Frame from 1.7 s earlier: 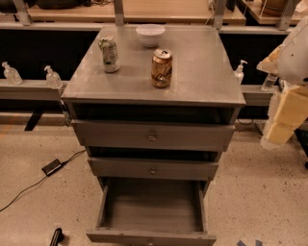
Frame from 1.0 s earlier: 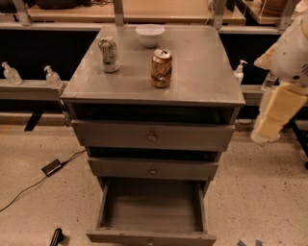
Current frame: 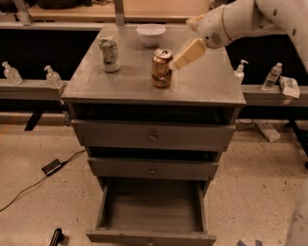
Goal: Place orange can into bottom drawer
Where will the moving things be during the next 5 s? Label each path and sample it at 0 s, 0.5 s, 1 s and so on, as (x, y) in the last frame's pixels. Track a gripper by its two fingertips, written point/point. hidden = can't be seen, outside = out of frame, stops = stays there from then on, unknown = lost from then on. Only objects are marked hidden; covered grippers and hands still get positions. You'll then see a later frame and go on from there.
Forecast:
orange can: (162, 68) (162, 68) (162, 68) (162, 68) (162, 68) (158, 70) (154, 68) (153, 60) (159, 53) (153, 62) (146, 85)
robot gripper: (172, 67)/(187, 22) (167, 67)/(183, 26) (161, 68)/(180, 30) (154, 71)/(174, 37) (149, 75)/(169, 42) (147, 68)/(160, 48) (144, 62)/(154, 47) (143, 54)/(151, 38) (150, 47)/(160, 26) (143, 56)/(153, 35) (136, 82)/(145, 59)

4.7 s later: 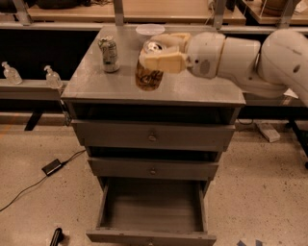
orange can: (151, 65) (143, 95) (136, 125) (147, 151) (177, 169) (175, 168) (169, 172) (149, 189) (144, 194) (140, 194) (135, 198)
robot gripper: (141, 59)/(151, 38) (134, 93)/(143, 70) (127, 126)/(134, 101) (139, 156)/(144, 130) (170, 173)/(173, 152) (169, 172)/(171, 150) (163, 177)/(166, 155) (144, 194)/(146, 174) (140, 199)/(141, 181) (136, 199)/(137, 181) (131, 203)/(131, 186)

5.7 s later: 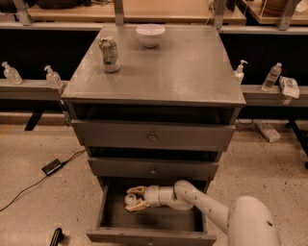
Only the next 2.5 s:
orange can: (130, 203) (133, 206) (135, 207) stops
robot gripper: (126, 208)/(127, 192) (128, 211)/(129, 196) (129, 212)/(131, 196) (131, 212)/(134, 193) (133, 216)/(138, 190) (134, 220)/(141, 186)

